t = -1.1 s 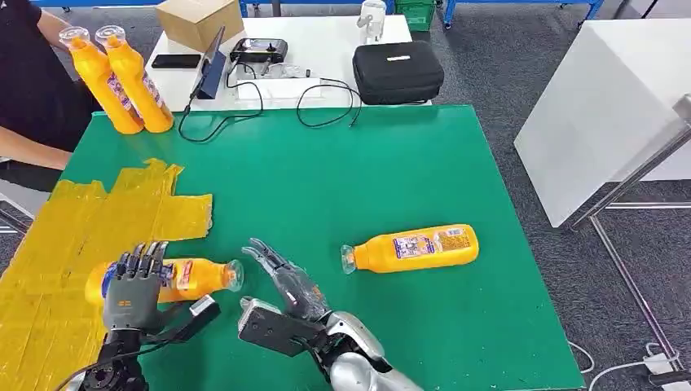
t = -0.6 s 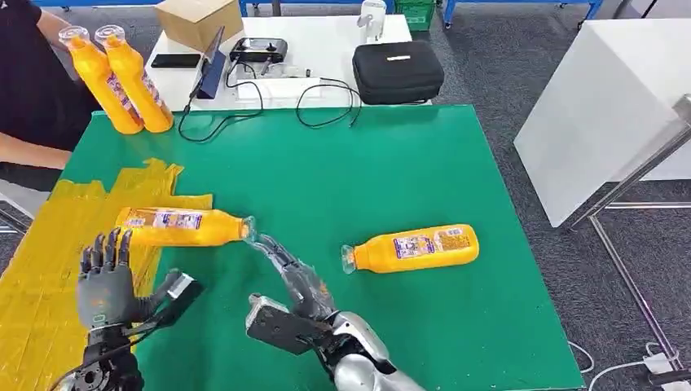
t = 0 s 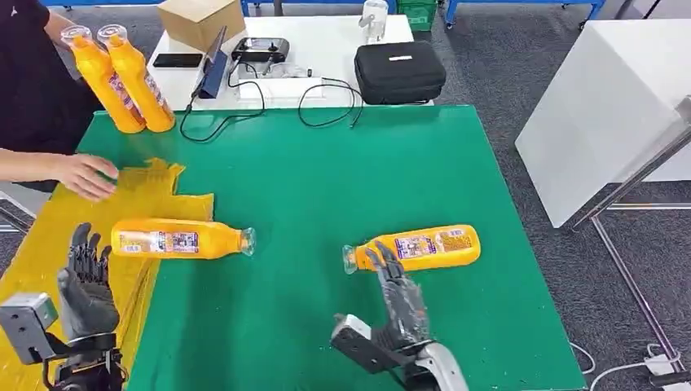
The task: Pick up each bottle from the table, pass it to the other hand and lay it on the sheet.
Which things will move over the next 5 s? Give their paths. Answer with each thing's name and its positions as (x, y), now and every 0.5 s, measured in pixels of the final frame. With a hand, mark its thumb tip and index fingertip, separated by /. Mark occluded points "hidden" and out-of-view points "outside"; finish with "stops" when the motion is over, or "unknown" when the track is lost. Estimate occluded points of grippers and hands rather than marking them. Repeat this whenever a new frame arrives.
orange juice bottle: (180, 240) (172, 240) (78, 144) (51, 95) (72, 84) (73, 83) (75, 86) (76, 88) (76, 91) stops
left robot hand: (65, 272)/(85, 225) (52, 301)/(90, 240) (50, 299)/(94, 234) (50, 293)/(97, 229) (52, 289)/(100, 227) (51, 287)/(100, 226) (52, 281)/(102, 220) (52, 275)/(105, 215) (53, 269)/(107, 211) (55, 264)/(109, 208) (59, 261)/(113, 207)
right robot hand: (362, 313)/(367, 251) (494, 343)/(500, 274) (532, 323)/(546, 254) (515, 306)/(526, 240) (487, 292)/(495, 231) (470, 283)/(476, 227) (452, 275)/(453, 223) (434, 267)/(430, 219) (423, 263)/(415, 218) (423, 264)/(413, 224) (425, 264)/(416, 226)
human hand: (112, 173)/(119, 176) (139, 214)/(125, 247) (59, 153)/(78, 173) (60, 122)/(92, 131) (80, 117)/(101, 124) (76, 114)/(85, 123) outside outside outside outside outside

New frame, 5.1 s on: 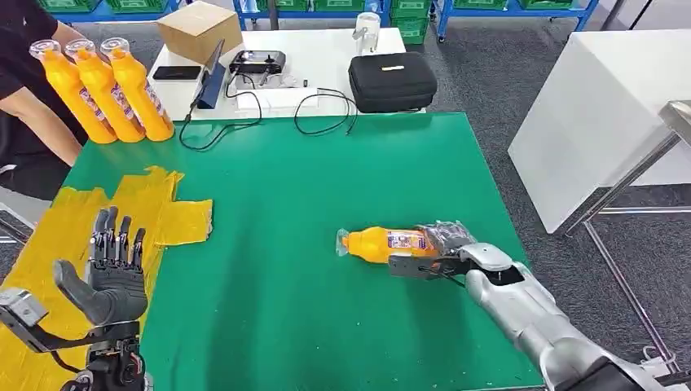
orange juice bottle: (403, 245) (362, 238) (321, 231) (265, 229) (218, 232) (186, 255) (153, 279) (149, 277) (152, 274) (145, 266) (128, 265)
left robot hand: (59, 260)/(113, 207) (112, 279)/(146, 222) (165, 297)/(178, 238) (203, 295)/(190, 237) (216, 295)/(189, 242) (204, 299)/(177, 238) (191, 302)/(165, 234) (188, 298)/(162, 251) (192, 295)/(162, 249) (184, 281)/(137, 251) (158, 278)/(109, 251)
right robot hand: (425, 264)/(417, 227) (367, 275)/(386, 231) (309, 287)/(355, 235) (266, 289)/(302, 232) (232, 295)/(259, 235) (218, 315)/(232, 251) (203, 335)/(205, 267) (200, 335)/(203, 267) (195, 338)/(188, 258) (202, 333)/(191, 265) (223, 320)/(214, 282)

